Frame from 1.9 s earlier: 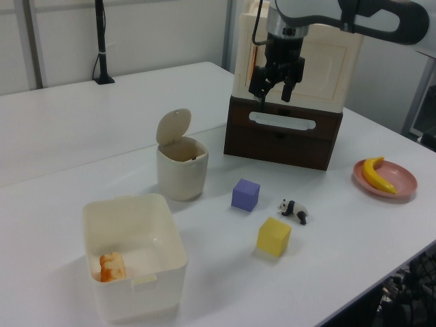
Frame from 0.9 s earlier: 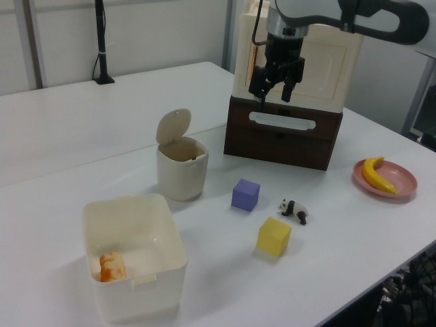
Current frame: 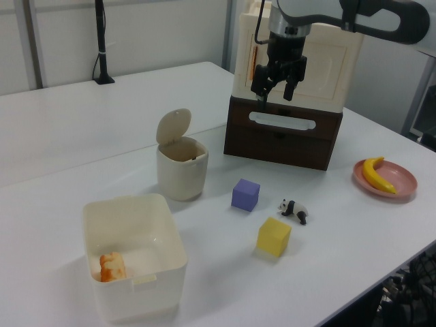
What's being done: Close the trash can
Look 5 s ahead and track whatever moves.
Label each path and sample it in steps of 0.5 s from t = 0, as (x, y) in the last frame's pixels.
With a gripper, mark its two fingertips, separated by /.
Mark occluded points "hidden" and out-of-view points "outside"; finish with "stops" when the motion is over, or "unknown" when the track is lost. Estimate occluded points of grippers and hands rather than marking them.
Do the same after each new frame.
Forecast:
gripper: (286, 100)/(261, 109) (284, 103)/(263, 110) (274, 110)/(271, 111) (262, 106)/(262, 106) (235, 88)/(234, 88) (206, 96)/(206, 96) (180, 89)/(180, 89) (170, 96)/(170, 96) (170, 98)/(170, 98) (166, 107)/(166, 107) (162, 110)/(162, 110)

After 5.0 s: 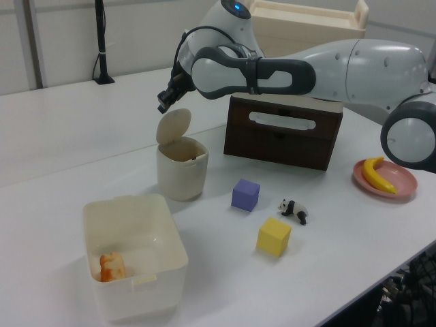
beige trash can lid: (174, 127) (174, 127) (174, 127) (174, 127) (174, 127) (176, 130) (178, 133) (180, 138) (181, 142) (182, 146) (183, 149)
gripper: (162, 110)/(162, 110) (163, 110)/(162, 110) (166, 111)/(165, 111) (167, 112)/(167, 112) (172, 113)/(171, 113) (178, 120)/(178, 120) (182, 122)/(182, 122) (186, 131)/(185, 131) (187, 139)/(187, 139) (188, 144)/(188, 144) (189, 150)/(189, 150)

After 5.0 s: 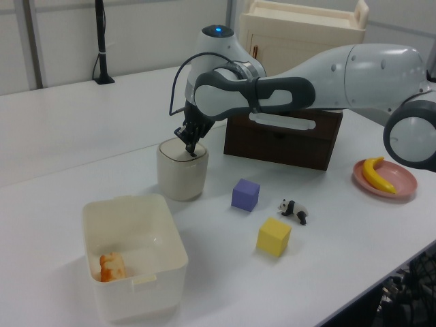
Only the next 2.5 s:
gripper: (189, 150)/(189, 150) (191, 152)/(190, 152) (189, 140)/(189, 140) (215, 101)/(214, 101) (280, 87)/(261, 94) (302, 83)/(274, 93)

